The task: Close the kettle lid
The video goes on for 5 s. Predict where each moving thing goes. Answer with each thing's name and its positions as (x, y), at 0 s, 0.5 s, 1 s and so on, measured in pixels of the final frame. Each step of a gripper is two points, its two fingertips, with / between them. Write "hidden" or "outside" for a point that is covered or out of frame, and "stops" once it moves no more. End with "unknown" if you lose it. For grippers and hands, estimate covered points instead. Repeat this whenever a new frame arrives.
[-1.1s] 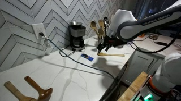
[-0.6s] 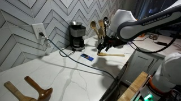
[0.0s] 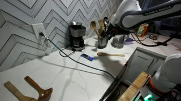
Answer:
black round kettle lid: hidden (125, 25) (125, 25) (125, 25) (125, 25) (125, 25) (125, 25) (125, 25) (124, 26) (122, 27) (121, 28)
gripper: (108, 39)/(101, 40) (117, 26)/(109, 25) (124, 17)/(118, 15) (131, 15)/(130, 14) (133, 16)/(133, 16) (132, 17)/(132, 17) (131, 19)/(130, 19) (128, 21)/(127, 21) (125, 23)/(125, 23) (123, 25)/(123, 24) (122, 27)/(122, 27)

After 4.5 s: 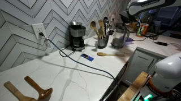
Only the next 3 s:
gripper: (123, 25)/(123, 25) (122, 27)/(122, 27) (122, 28)/(122, 28) (123, 29)/(123, 29) (124, 26)/(124, 26) (135, 22)/(129, 22) (143, 20)/(135, 20)

